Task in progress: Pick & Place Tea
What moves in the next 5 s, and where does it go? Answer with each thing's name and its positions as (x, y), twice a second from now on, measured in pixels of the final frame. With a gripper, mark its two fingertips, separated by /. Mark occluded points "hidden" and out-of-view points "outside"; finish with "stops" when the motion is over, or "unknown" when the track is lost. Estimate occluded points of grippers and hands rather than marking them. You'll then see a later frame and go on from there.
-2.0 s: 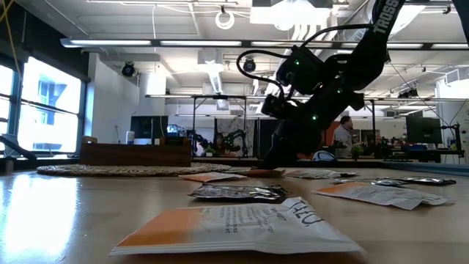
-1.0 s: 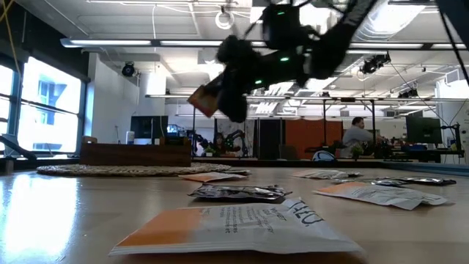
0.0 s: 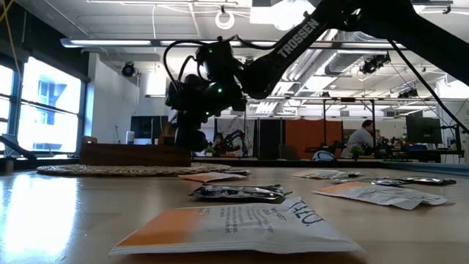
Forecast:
orange tea packet: (171, 136) (170, 139) (171, 139) (171, 140) (172, 140) (175, 142) (178, 143) (179, 142) (178, 137) stops
robot's right gripper: (173, 122)/(174, 120) (175, 128)/(176, 124) (179, 127)/(180, 119) (179, 141)/(181, 134) (181, 123)/(181, 122) (189, 131)/(189, 130) (185, 126)/(185, 125) (184, 132)/(184, 131) (180, 125)/(180, 124) (185, 123)/(185, 123) (184, 123)/(184, 123)

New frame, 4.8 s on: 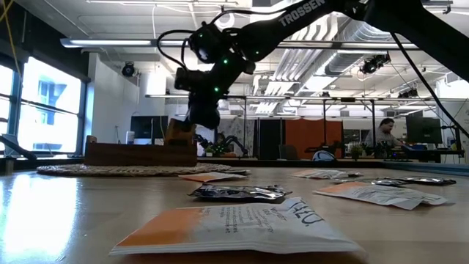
orange tea packet: (180, 133) (178, 138) (177, 143) (177, 144) (176, 144) (176, 143) (177, 139) (177, 143) (177, 144) (177, 144) (180, 147)
robot's left gripper: outside outside outside outside outside outside outside (151, 5)/(156, 3) (149, 85)/(156, 86) (166, 132)/(171, 133) (168, 145)/(174, 146)
robot's right gripper: (186, 123)/(186, 122) (181, 124)/(181, 122) (192, 134)/(191, 127) (182, 136)/(182, 134) (186, 133)/(186, 133) (187, 137)/(187, 137) (184, 125)/(184, 125) (195, 102)/(195, 102) (239, 27)/(239, 27) (277, 45)/(277, 45) (295, 44)/(295, 44)

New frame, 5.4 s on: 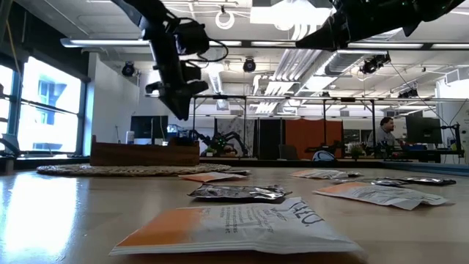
robot's left gripper: (182, 120)/(187, 120) (182, 132)/(186, 135) (175, 136)/(177, 140) (166, 144)/(169, 146) (174, 137)/(177, 138) (192, 125)/(195, 126) (192, 135)/(195, 135) (182, 140)/(185, 141) (174, 139)/(177, 141) (193, 97)/(197, 97) (173, 75)/(177, 73)
robot's right gripper: (296, 45)/(296, 45) (296, 46)/(296, 46) (296, 48)/(296, 48) (296, 48)/(296, 48) (297, 48)/(297, 48) (297, 49)/(297, 49) (297, 49)/(297, 49) (297, 49)/(297, 49) (297, 49)/(297, 49) (300, 56)/(300, 56) (305, 67)/(305, 68)

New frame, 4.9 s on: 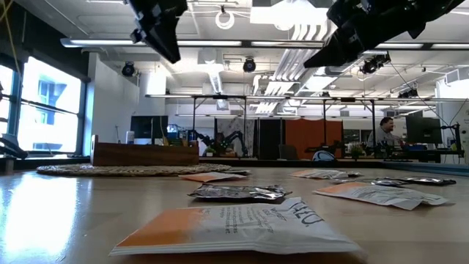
black foil tea packet: (234, 172) (234, 172) (234, 172) (234, 172) (234, 172) (234, 172) (234, 172) (235, 172) (236, 169) (237, 166) (240, 162)
robot's left gripper: (176, 64)/(180, 62) (204, 98)/(208, 92) (237, 111)/(240, 106) (226, 131)/(230, 127) (222, 139)/(224, 136) (223, 161)/(224, 164) (224, 167)/(224, 170) (222, 173)/(222, 176) (220, 178)/(220, 180) (227, 170)/(227, 170) (242, 145)/(242, 145)
robot's right gripper: (304, 65)/(304, 65) (301, 63)/(301, 63) (306, 94)/(303, 96) (312, 131)/(306, 129) (269, 137)/(263, 133) (256, 154)/(258, 151) (258, 169)/(259, 166) (256, 166)/(254, 165) (256, 167)/(251, 165) (254, 162)/(250, 160) (257, 147)/(251, 142)

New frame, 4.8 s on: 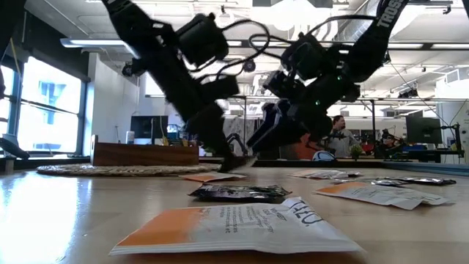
black foil tea packet: (237, 164) (243, 160) (244, 170) (243, 172) (251, 172) (262, 174) (265, 174) (267, 173) (269, 173) (270, 171) (266, 163)
robot's left gripper: (235, 156)/(235, 156) (247, 129)/(247, 129) (247, 127)/(247, 127) (237, 163)/(237, 163) (247, 179)/(247, 179) (248, 172)/(248, 172) (247, 172)/(247, 172) (247, 175)/(247, 175) (250, 174)/(250, 174) (251, 173)/(251, 173) (261, 166)/(261, 166)
robot's right gripper: (255, 148)/(249, 144) (259, 150)/(253, 144) (260, 151)/(259, 150) (269, 160)/(261, 154) (265, 174)/(257, 164) (273, 175)/(270, 169) (277, 174)/(275, 171) (273, 141)/(273, 138) (293, 147)/(293, 150) (278, 167)/(281, 175) (278, 166)/(280, 172)

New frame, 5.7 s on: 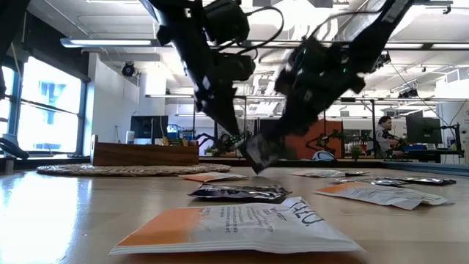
black foil tea packet: (261, 152) (271, 135) (268, 133) (263, 131) (264, 133) (251, 138) (189, 65) (163, 110) (153, 122) (142, 134) (136, 142)
robot's left gripper: (238, 134)/(238, 134) (247, 111)/(248, 111) (269, 105)/(274, 101) (271, 115)/(275, 113) (269, 116)/(269, 116) (259, 118)/(259, 118) (193, 51)/(193, 51) (161, 96)/(161, 96) (144, 123)/(144, 123) (140, 124)/(145, 123) (156, 113)/(167, 110)
robot's right gripper: (270, 136)/(270, 137) (284, 131)/(284, 131) (277, 124)/(277, 124) (271, 117)/(271, 117) (272, 118)/(272, 118) (278, 124)/(277, 119) (292, 135)/(293, 129) (287, 135)/(286, 131) (282, 130)/(281, 127) (281, 129)/(279, 127) (279, 127)/(277, 125)

